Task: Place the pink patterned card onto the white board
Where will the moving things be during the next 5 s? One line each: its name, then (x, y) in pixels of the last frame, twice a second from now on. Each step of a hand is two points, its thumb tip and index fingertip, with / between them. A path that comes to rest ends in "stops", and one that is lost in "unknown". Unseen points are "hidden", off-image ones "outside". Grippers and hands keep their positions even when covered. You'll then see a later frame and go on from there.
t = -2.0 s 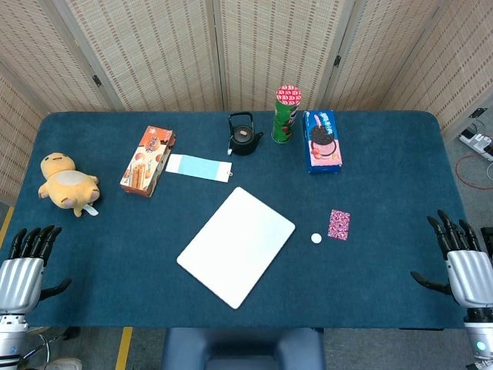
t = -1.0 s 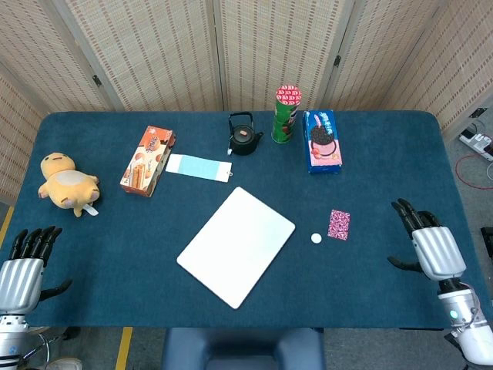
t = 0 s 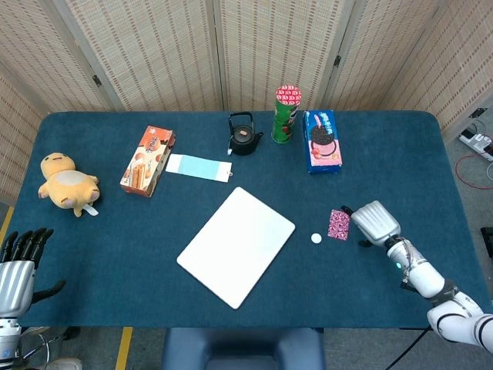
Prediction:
pink patterned card: (339, 225) (339, 225) (338, 224) (336, 222) (332, 218) (330, 216) (330, 215) (331, 214) (329, 213) (316, 214) (276, 227)
left robot hand: (64, 281)/(52, 230) (62, 283)/(49, 232) (61, 283)/(48, 232) (60, 284)/(47, 233) (59, 284)/(46, 234) (58, 284)/(44, 234) (57, 285)/(42, 235) (57, 285)/(42, 235) (57, 285)/(42, 235) (56, 285)/(41, 234) (54, 286)/(38, 235)
right robot hand: (360, 243)/(342, 207) (349, 240)/(330, 210) (347, 238)/(328, 209) (344, 235)/(326, 206) (338, 231)/(319, 202) (337, 228)/(320, 200) (338, 226)/(322, 200) (337, 226)/(322, 200) (336, 224)/(321, 198) (323, 224)/(308, 198) (285, 238)/(265, 212)

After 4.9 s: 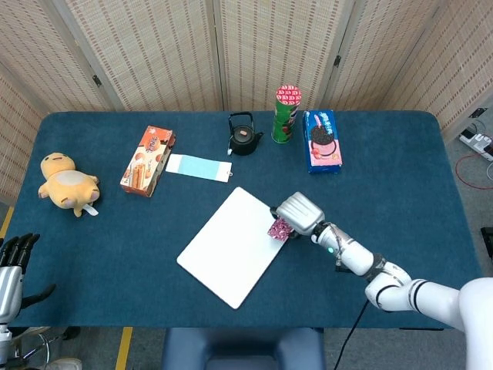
pink patterned card: (282, 227) (252, 228) stops
small white round magnet: (316, 238) (316, 238) (316, 238) (316, 238) (316, 238) (316, 238) (316, 237) (292, 232) (265, 229) (256, 227) (255, 227)
right robot hand: (290, 236)/(273, 211) (265, 245)/(236, 215) (299, 246)/(278, 220) (318, 248)/(302, 224) (321, 247)/(306, 225) (320, 245)/(307, 227) (320, 243)/(310, 230) (297, 238)/(287, 225) (270, 235)/(260, 222) (260, 233)/(246, 216) (281, 225)/(266, 199)

